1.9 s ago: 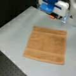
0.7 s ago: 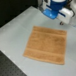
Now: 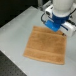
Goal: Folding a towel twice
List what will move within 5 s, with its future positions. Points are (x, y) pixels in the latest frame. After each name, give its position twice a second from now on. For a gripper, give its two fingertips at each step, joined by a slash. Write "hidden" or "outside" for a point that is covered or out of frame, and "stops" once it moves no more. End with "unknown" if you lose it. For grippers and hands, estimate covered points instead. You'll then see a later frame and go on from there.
gripper: (53, 28)/(63, 35) (55, 37)/(64, 44) (57, 41)/(65, 50) (59, 47)/(67, 56) (57, 53)/(65, 62) (57, 54)/(65, 63) (58, 55)/(66, 64) (59, 59)/(67, 68) (59, 59)/(67, 68) (60, 58)/(67, 68) (57, 59)/(65, 68)

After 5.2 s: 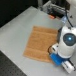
brown towel: (47, 45) (47, 45) (47, 45) (48, 46) (48, 46) (49, 46) (49, 45) (49, 43) (48, 41) (48, 40) (49, 38)
gripper: (57, 59)/(64, 68) (58, 60)/(66, 69) (60, 61)/(66, 68) (62, 63)/(63, 65) (62, 64)/(63, 65) (66, 60)/(67, 61) (65, 53)/(66, 54) (63, 49)/(64, 49) (63, 44)/(64, 44) (63, 40)/(63, 41) (61, 33)/(62, 34)

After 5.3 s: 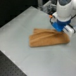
brown towel: (49, 38) (51, 36) stops
gripper: (63, 32)/(64, 32) (66, 30)/(67, 30) (65, 29)/(66, 30) (65, 30)/(66, 30) (63, 28)/(68, 32) (63, 27)/(69, 33) (67, 28)/(74, 34) (69, 31)/(75, 38) (67, 33)/(73, 40) (65, 36)/(72, 43) (66, 38)/(73, 44)

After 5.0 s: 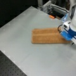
brown towel: (51, 36) (51, 36) (51, 36) (51, 36) (51, 36) (51, 36) (51, 36) (51, 36) (51, 35) (50, 35) (49, 35)
gripper: (66, 38)/(73, 44) (66, 38)/(74, 45) (67, 38)/(74, 45) (65, 37)/(72, 44) (64, 37)/(70, 44) (64, 38)/(71, 45) (65, 39)/(70, 43) (67, 41)/(68, 41) (67, 39)/(68, 40) (67, 35)/(67, 35) (65, 33)/(65, 34)

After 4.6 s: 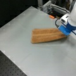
brown towel: (50, 35) (49, 35) (48, 35) (47, 35) (45, 34) (43, 35) (42, 35) (41, 36) (40, 36) (39, 36) (39, 36)
gripper: (67, 35)/(67, 35) (64, 33)/(65, 33) (58, 30)/(59, 31) (56, 29)/(56, 29) (52, 27)/(53, 27) (45, 30)/(46, 30) (41, 31)/(41, 31) (39, 32)/(40, 32) (35, 33)/(35, 33) (32, 35)/(33, 35) (32, 37)/(32, 37)

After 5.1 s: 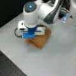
gripper: (31, 37)/(32, 37) (30, 38)/(31, 38) (30, 40)/(31, 40) (30, 42)/(31, 42) (26, 42)/(33, 41) (25, 40)/(34, 40) (25, 36)/(34, 36) (25, 34)/(35, 33) (27, 32)/(36, 33) (29, 31)/(38, 34) (32, 31)/(40, 35)

